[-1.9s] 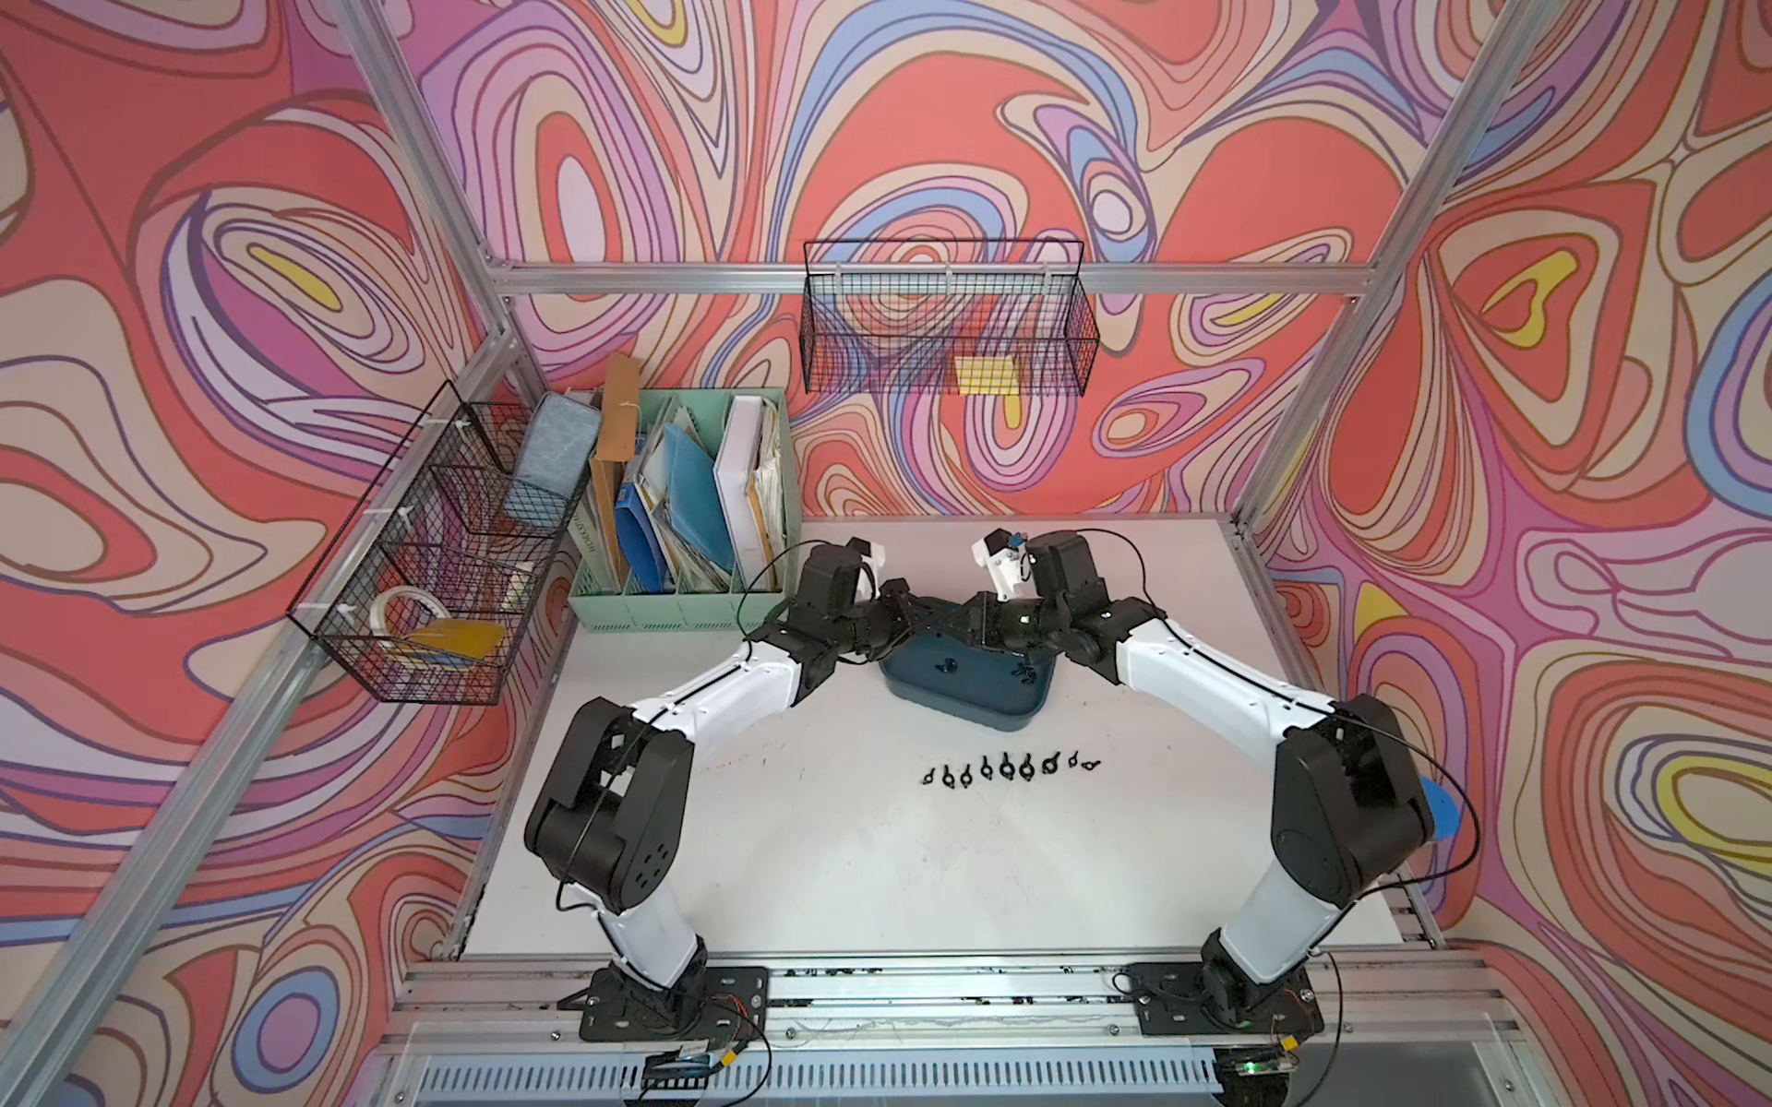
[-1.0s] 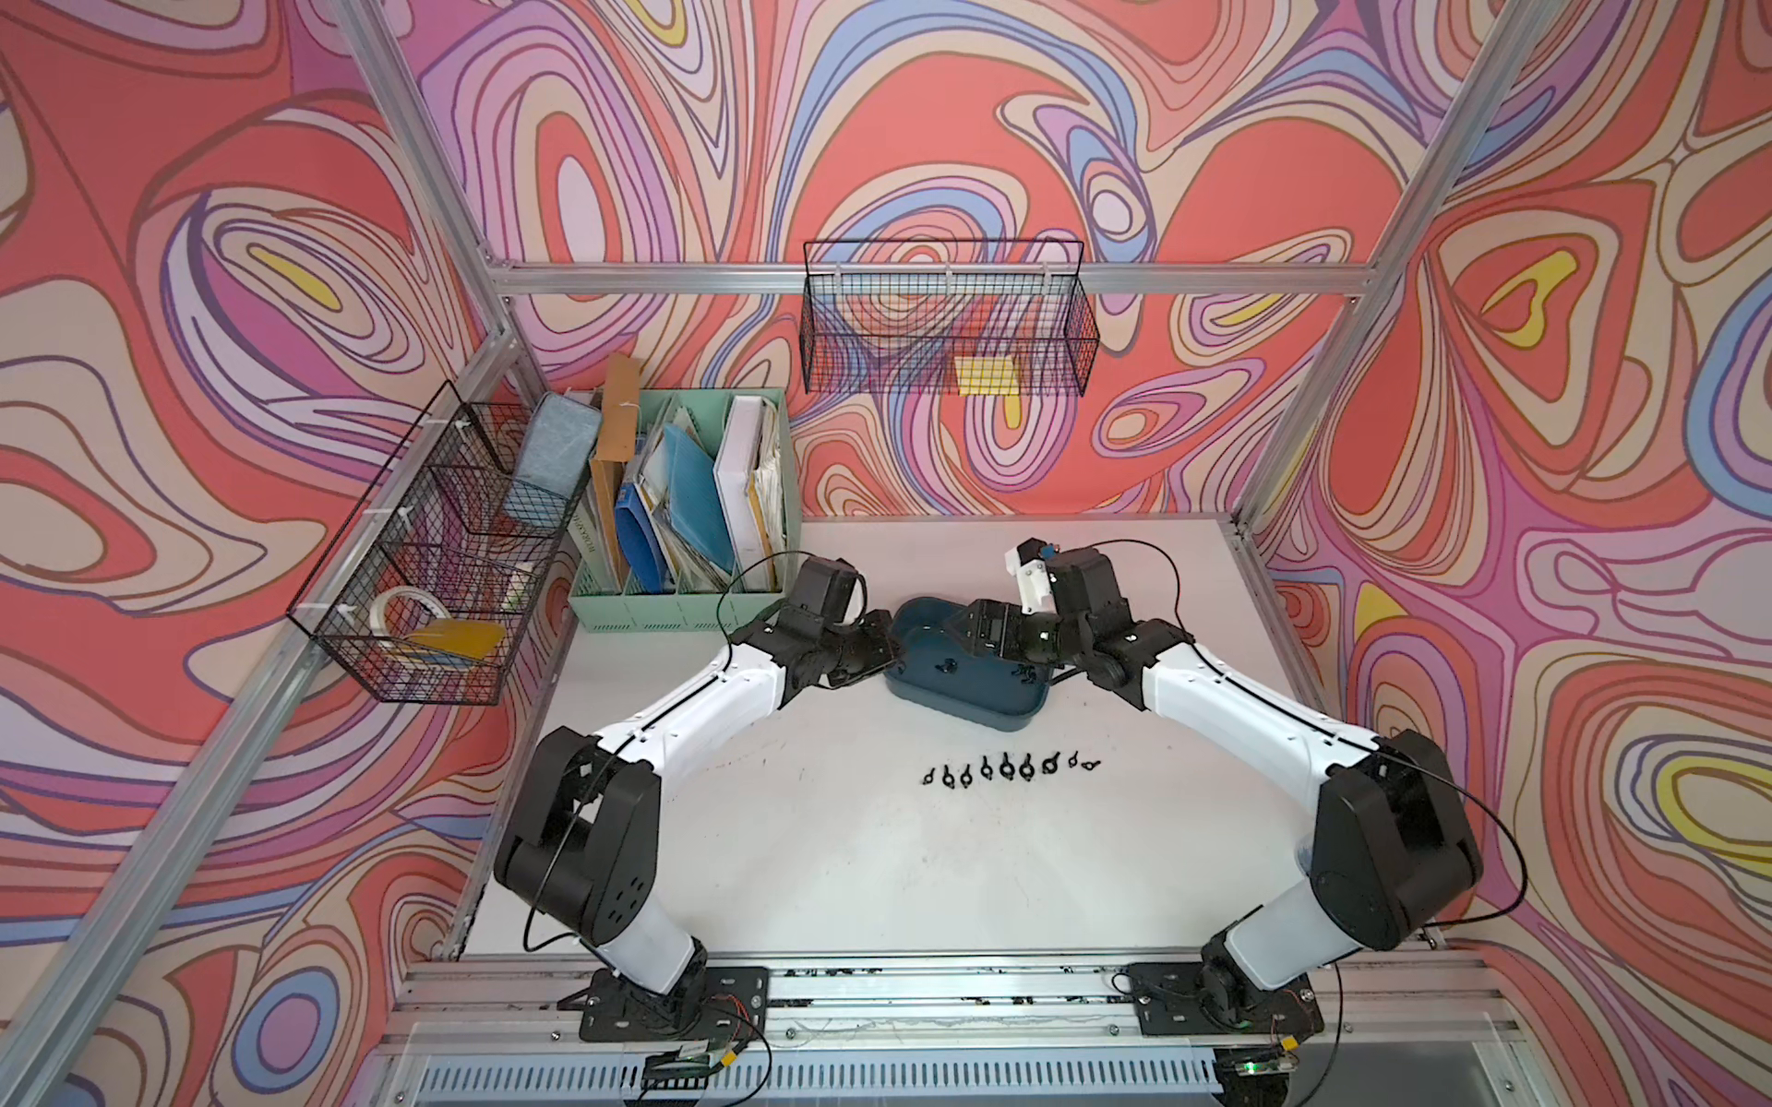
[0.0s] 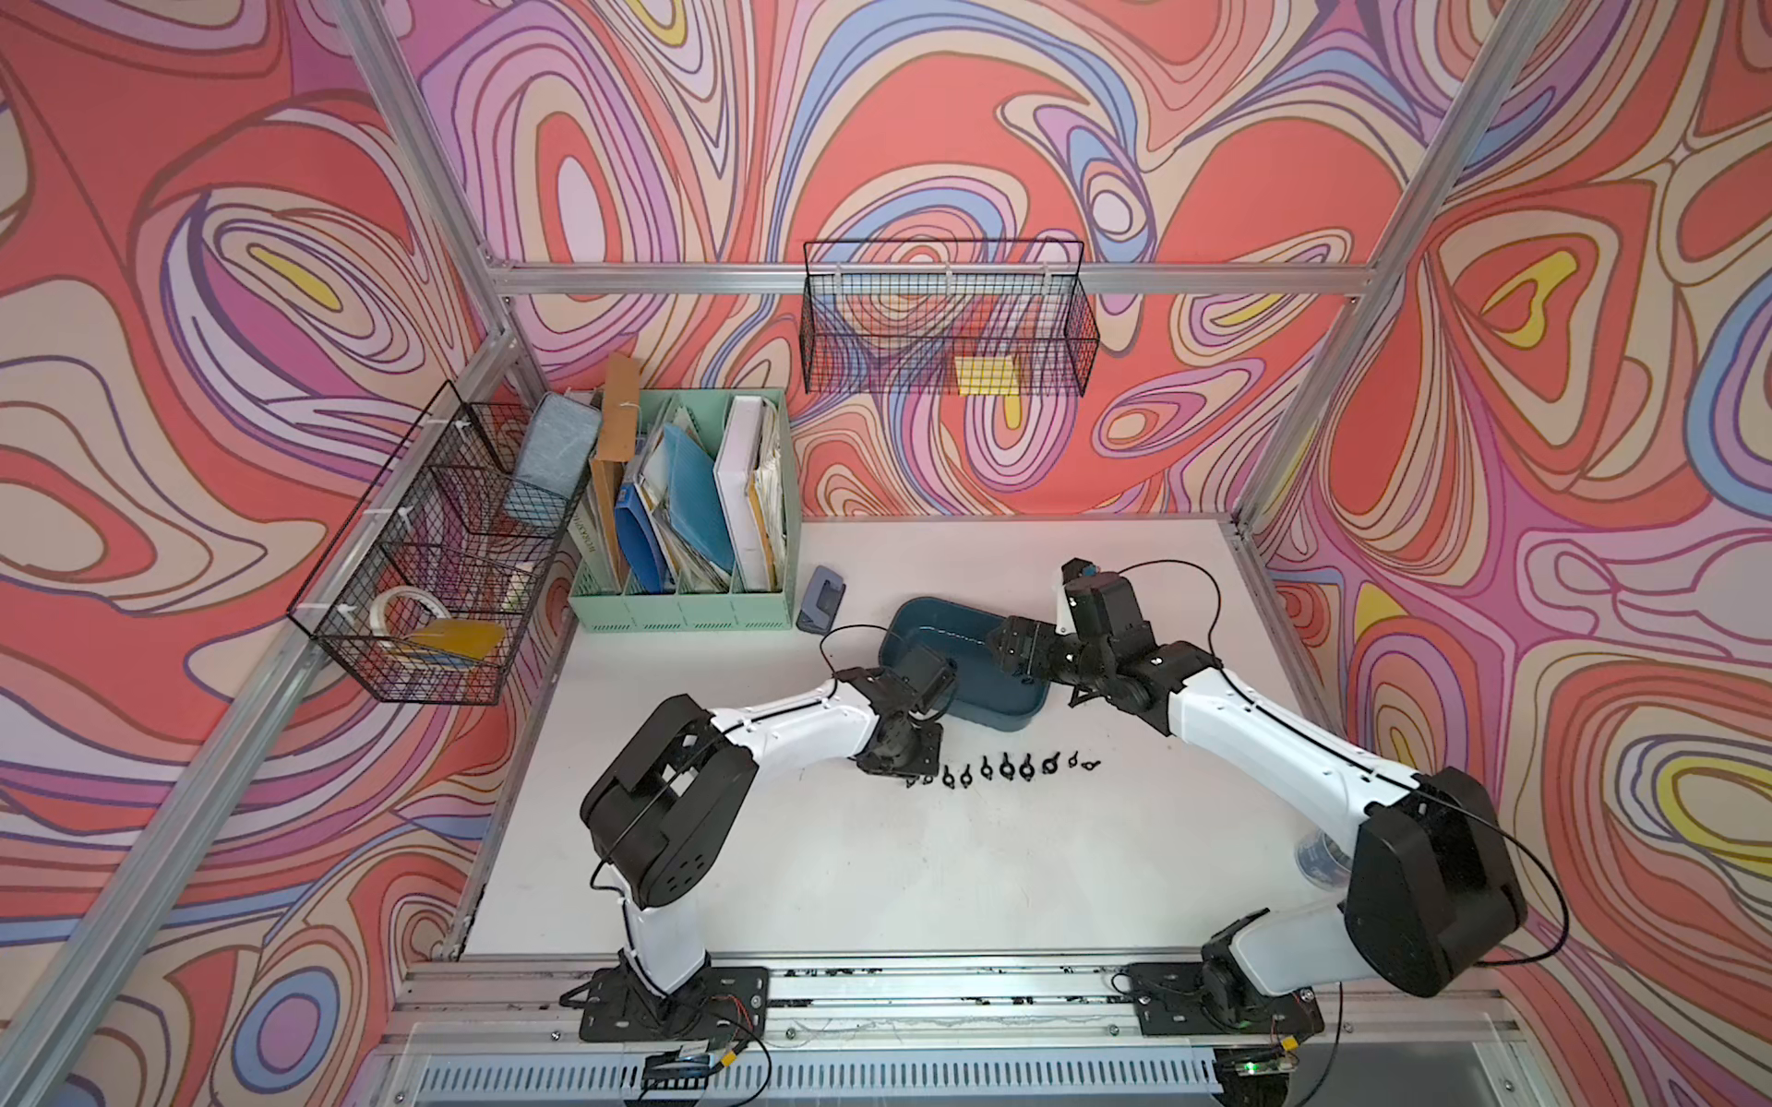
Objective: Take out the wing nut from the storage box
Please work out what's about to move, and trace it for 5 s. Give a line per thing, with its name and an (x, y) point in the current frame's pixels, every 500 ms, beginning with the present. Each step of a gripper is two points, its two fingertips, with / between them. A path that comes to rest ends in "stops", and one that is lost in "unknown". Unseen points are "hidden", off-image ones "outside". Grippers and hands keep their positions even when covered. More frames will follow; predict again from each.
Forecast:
robot's left gripper: (915, 766)/(917, 766) (913, 771)/(915, 772) (909, 770)/(921, 771) (896, 737)/(916, 740) (844, 678)/(912, 678) (814, 659)/(882, 651) (810, 639)/(877, 630) stops
robot's right gripper: (992, 640)/(1051, 653) (992, 640)/(1051, 653) (992, 640)/(1051, 653) (997, 638)/(1058, 652) (992, 631)/(1047, 642) (982, 655)/(1016, 660) (943, 662)/(968, 664) (950, 661)/(954, 661) (950, 661)/(955, 661) (939, 643)/(960, 643) (924, 640)/(953, 637)

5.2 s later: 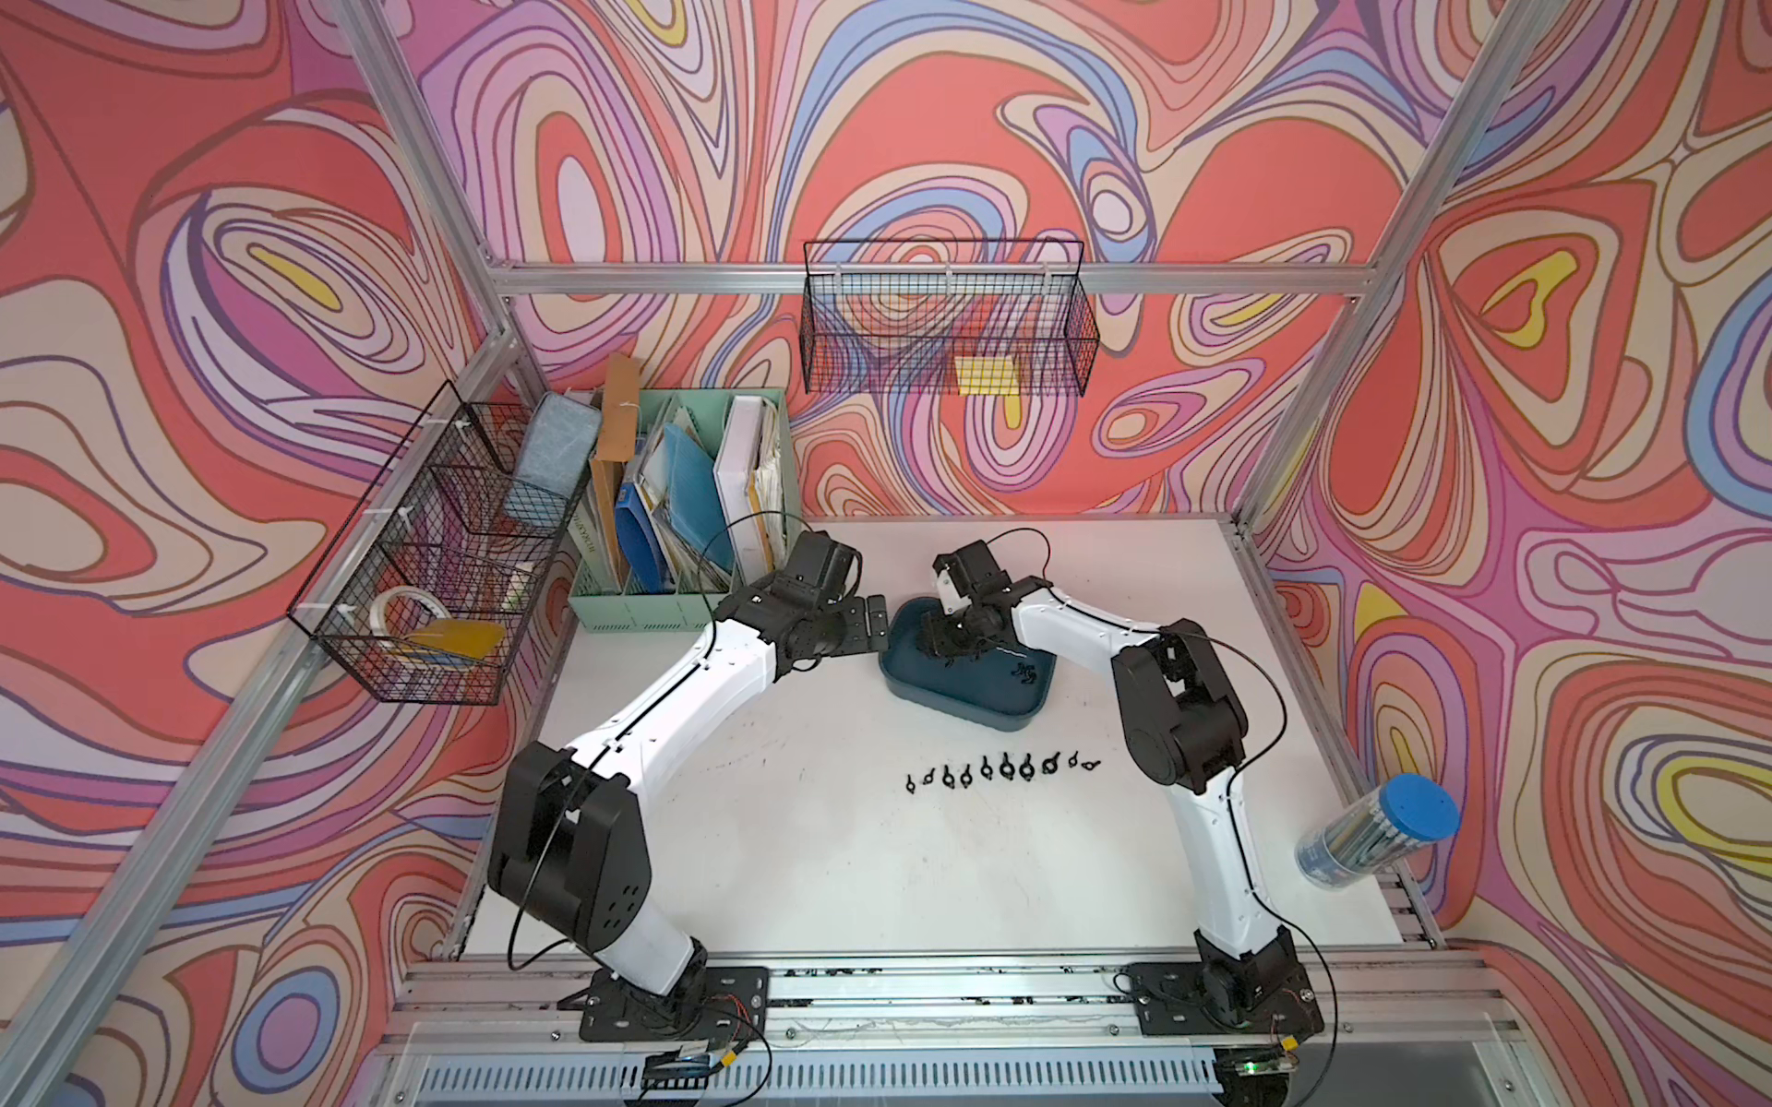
robot's right gripper: (920, 644)/(946, 641) (922, 652)/(946, 650) (937, 662)/(960, 657) (944, 645)/(959, 641) (946, 652)/(959, 649) (953, 664)/(957, 664) (958, 661)/(960, 661) (961, 634)/(963, 634) (999, 644)/(1024, 645) (1042, 655)/(1070, 663) (1033, 678)/(1037, 680)

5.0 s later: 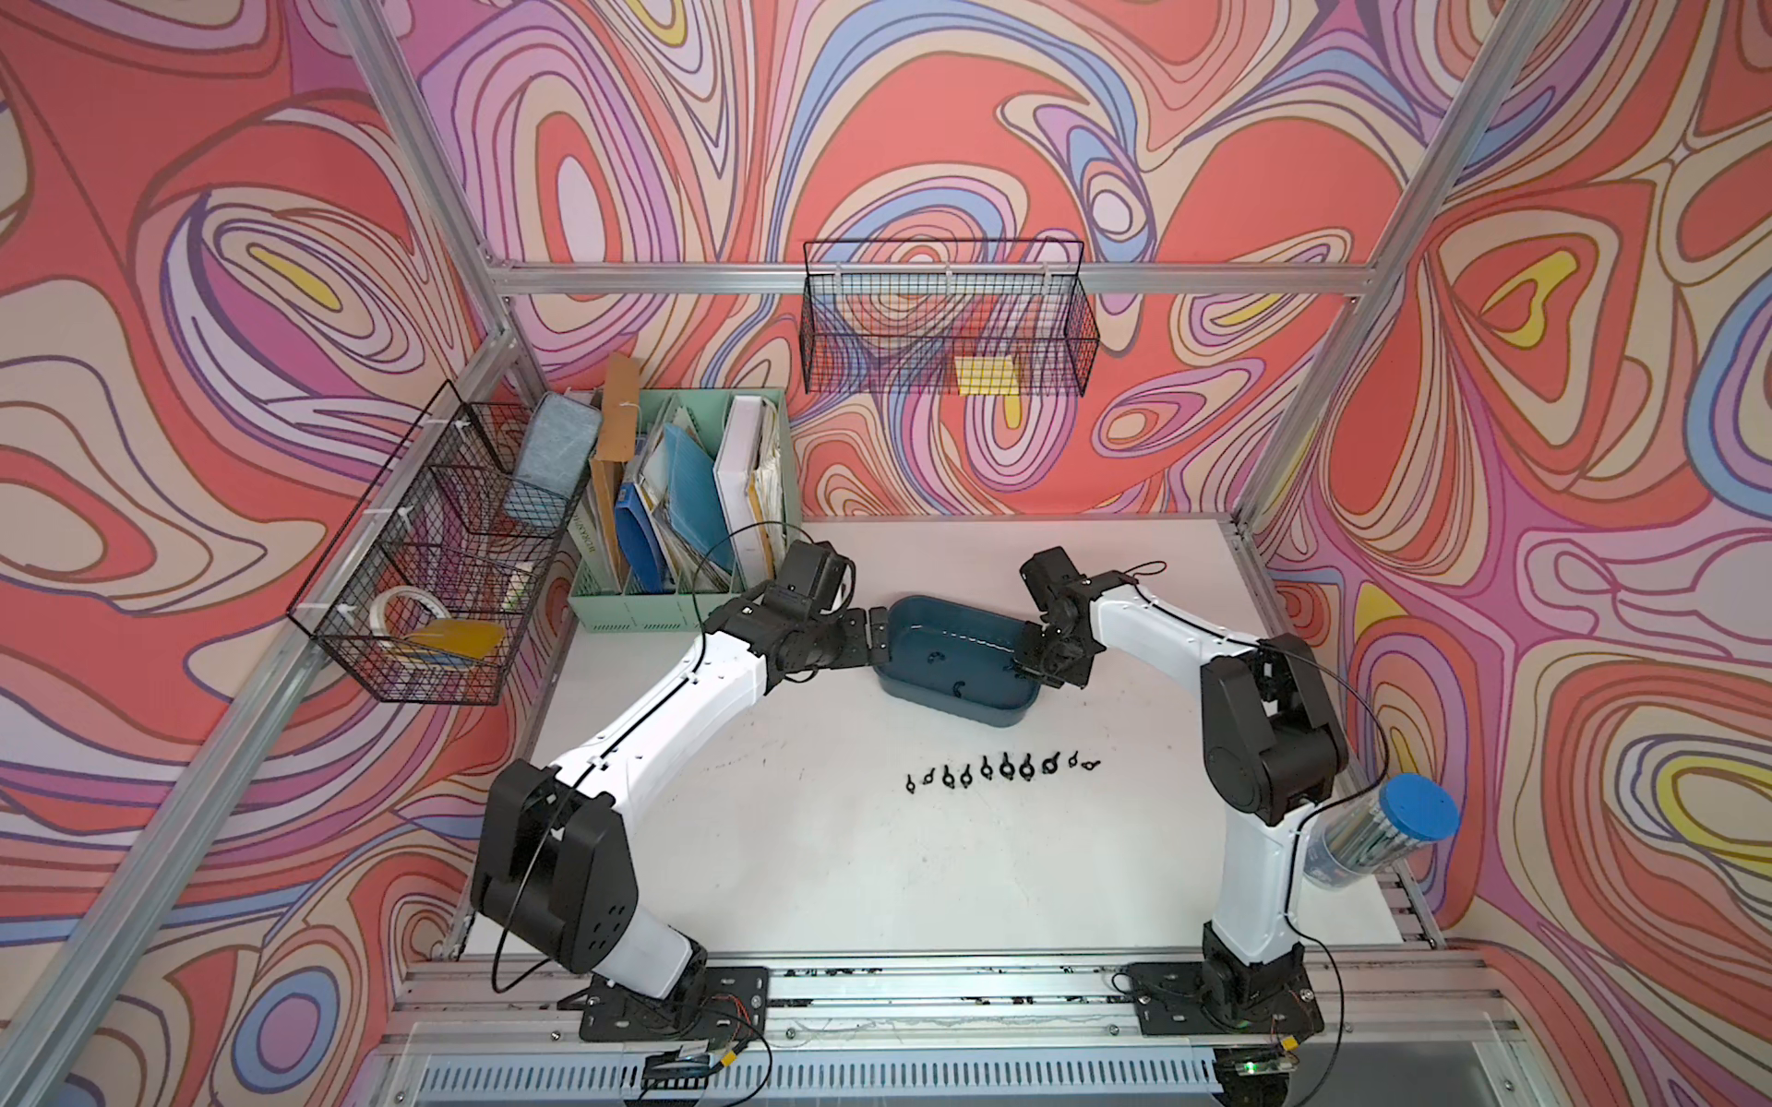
black wing nut: (936, 656) (991, 653) (992, 652) (982, 644) (977, 637) (977, 637) (977, 637) (977, 637) hidden hidden hidden
robot's left gripper: (823, 647)/(889, 639) (818, 660)/(884, 649) (815, 663)/(880, 652) (810, 665)/(876, 651) (810, 658)/(877, 643) (814, 660)/(880, 646) (842, 655)/(890, 645) (934, 641)/(958, 637) (958, 639)/(979, 634) stops
robot's right gripper: (1033, 678)/(1037, 680) (1020, 666)/(1023, 668) (1010, 666)/(1014, 669) (1015, 665)/(1019, 666) (1010, 649)/(1014, 649) (1004, 644)/(1020, 645) (1001, 614)/(1032, 618) (1013, 609)/(1075, 620) (1046, 611)/(1110, 628) (1055, 619)/(1120, 637) (1055, 623)/(1120, 642)

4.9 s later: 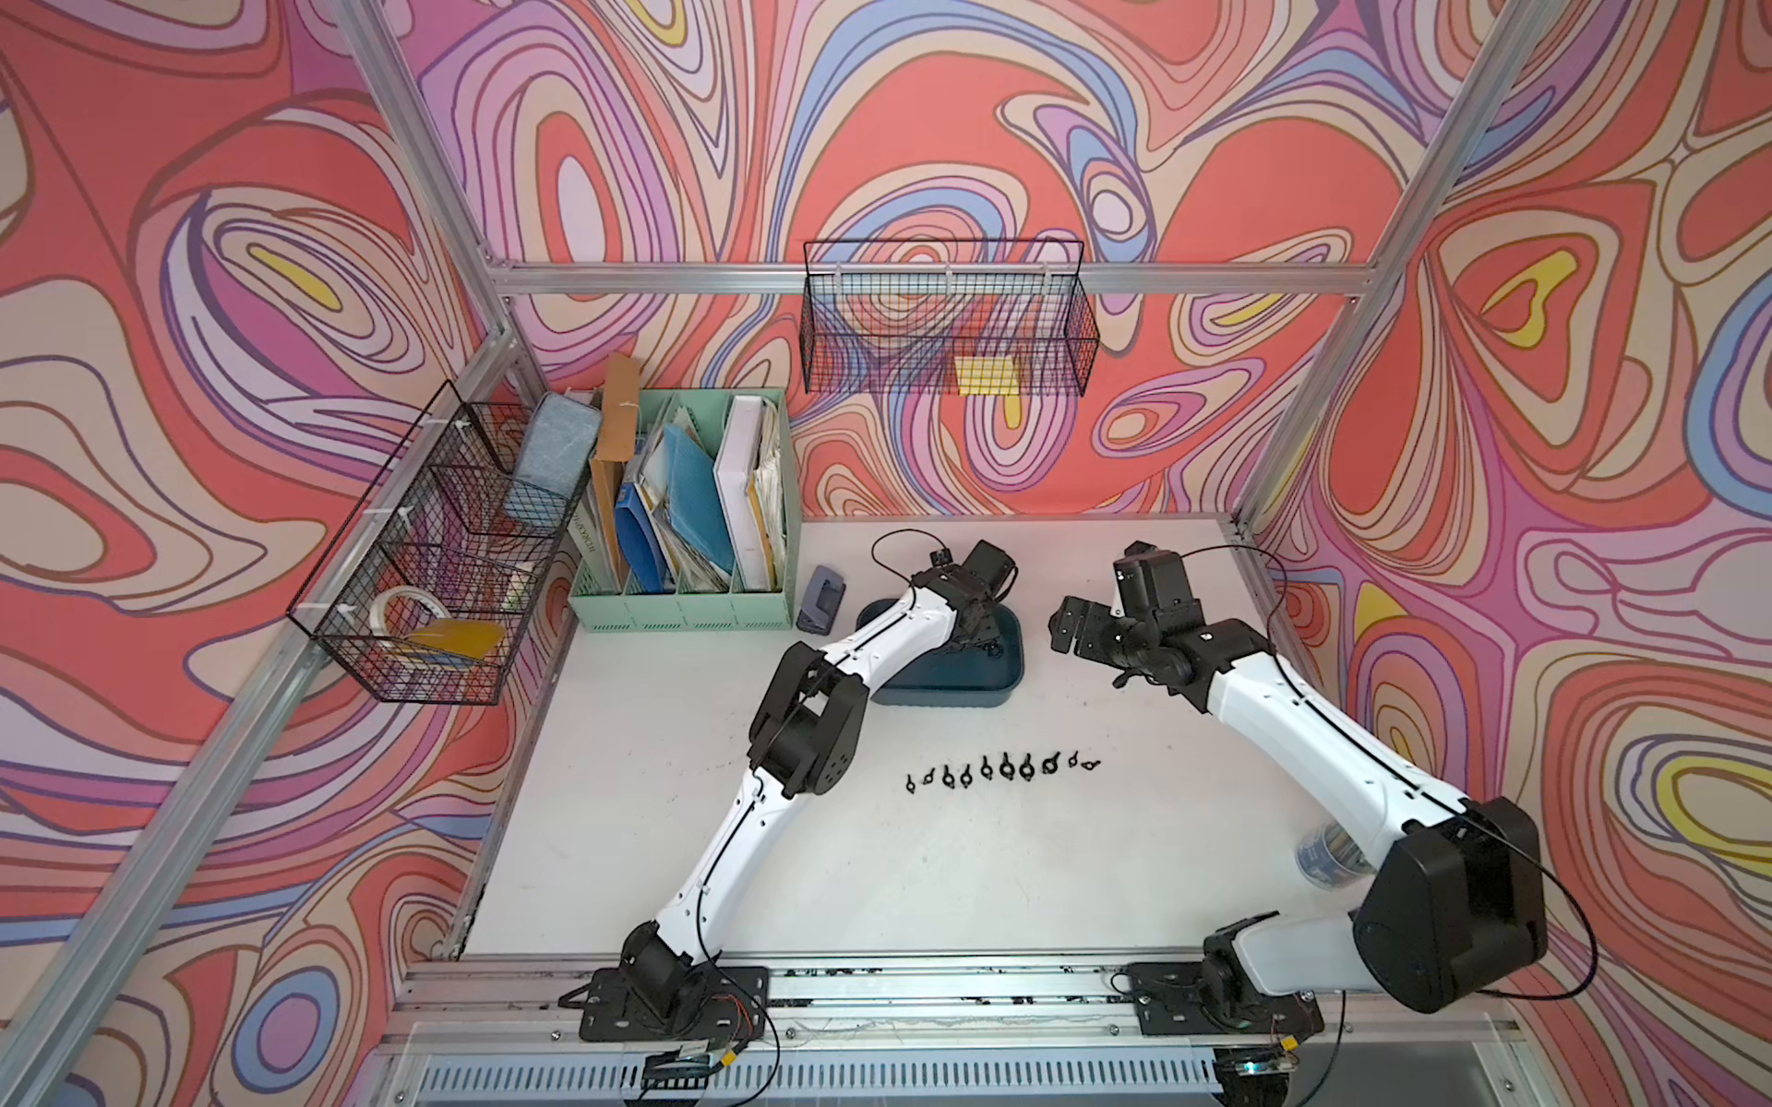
black wing nut: hidden hidden hidden (933, 653) (917, 662) (905, 671) (903, 670) (904, 668) (905, 666) (904, 663) (892, 701)
robot's left gripper: (956, 637)/(975, 632) (960, 637)/(975, 632) (967, 635)/(971, 634) (950, 646)/(952, 645) (921, 646)/(924, 645) (904, 662)/(907, 662) (900, 659)/(903, 658) stops
robot's right gripper: (1055, 623)/(1120, 642) (1055, 623)/(1120, 642) (1055, 623)/(1120, 642) (1040, 624)/(1101, 641) (970, 613)/(1004, 623) (923, 629)/(936, 635) (913, 648)/(920, 653) (905, 649)/(910, 654) stops

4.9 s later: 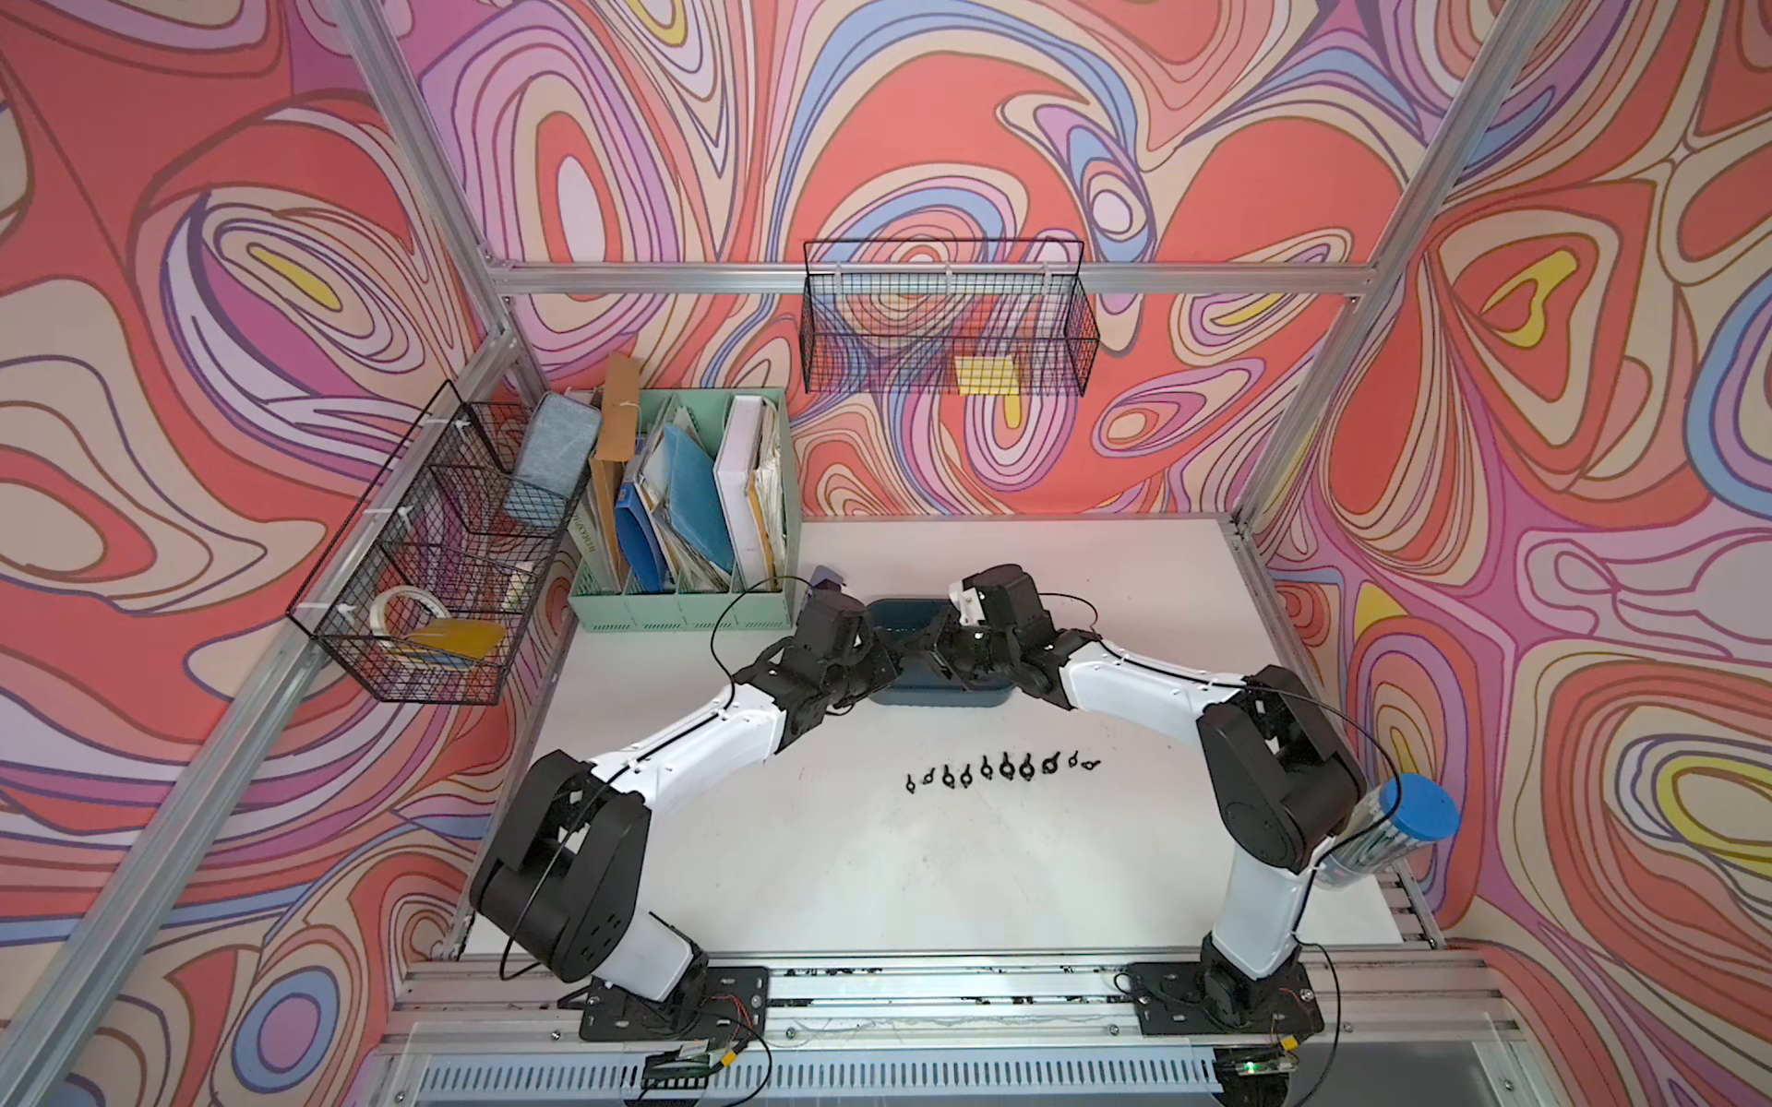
black wing nut: (903, 661) (861, 819) (853, 910) (853, 911) (853, 911) hidden hidden hidden hidden hidden hidden
robot's left gripper: (896, 659)/(899, 658) (869, 644)/(892, 631) (821, 688)/(846, 677) (796, 737)/(821, 729) (823, 833)/(844, 835) (835, 902)/(855, 912) (844, 911)/(855, 918) (854, 877)/(862, 881) (882, 822)/(889, 824) (896, 802)/(903, 804) (890, 778)/(897, 780)
robot's right gripper: (897, 650)/(898, 651) (891, 667)/(893, 668) (902, 675)/(903, 676) (907, 671)/(930, 680) (919, 664)/(961, 670) (932, 661)/(990, 666) (942, 664)/(1002, 672) (944, 665)/(1004, 673) (952, 664)/(1012, 673) (963, 663)/(1023, 674) (983, 652)/(1043, 669)

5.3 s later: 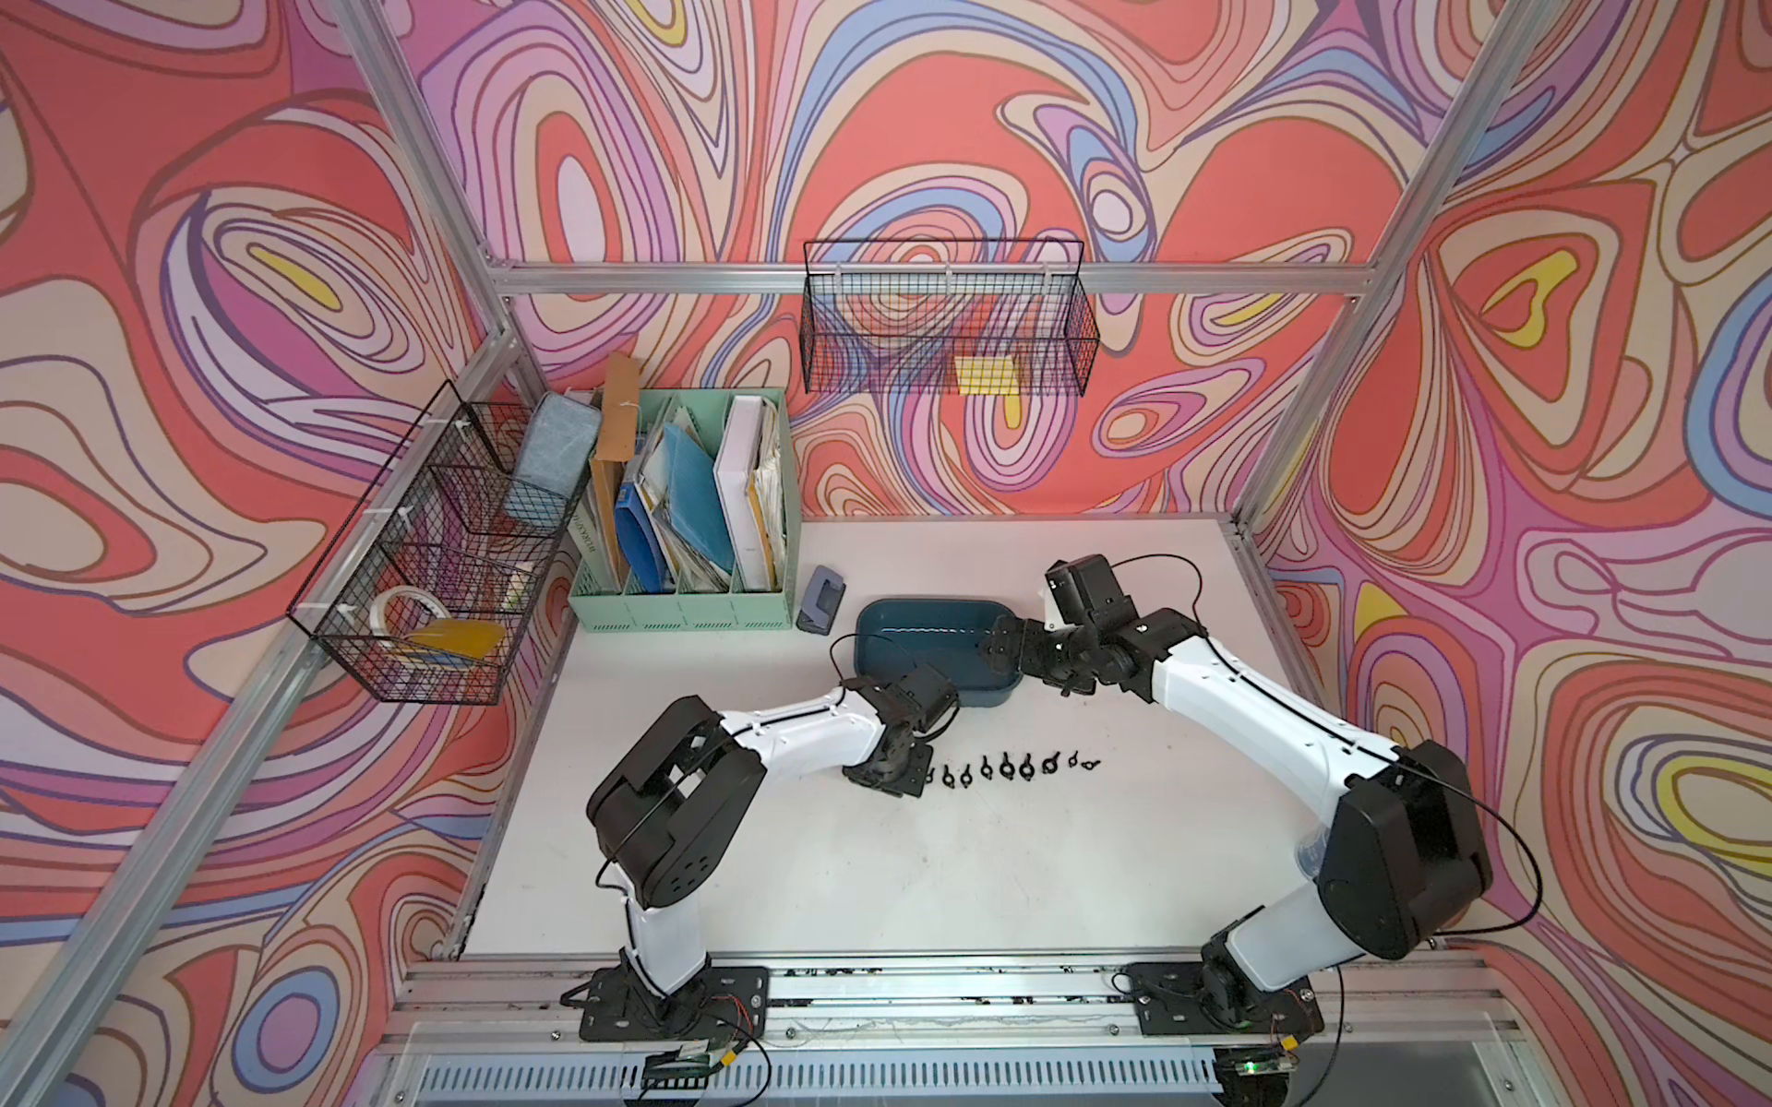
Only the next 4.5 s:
robot's left gripper: (890, 781)/(897, 783) (878, 792)/(895, 797) (878, 770)/(912, 780) (894, 669)/(943, 676) (852, 643)/(916, 640) (841, 636)/(904, 630) stops
robot's right gripper: (983, 651)/(1044, 668) (984, 650)/(1045, 668) (989, 648)/(1050, 666) (1010, 614)/(1071, 635) (983, 628)/(1010, 637) (985, 638)/(1001, 643) stops

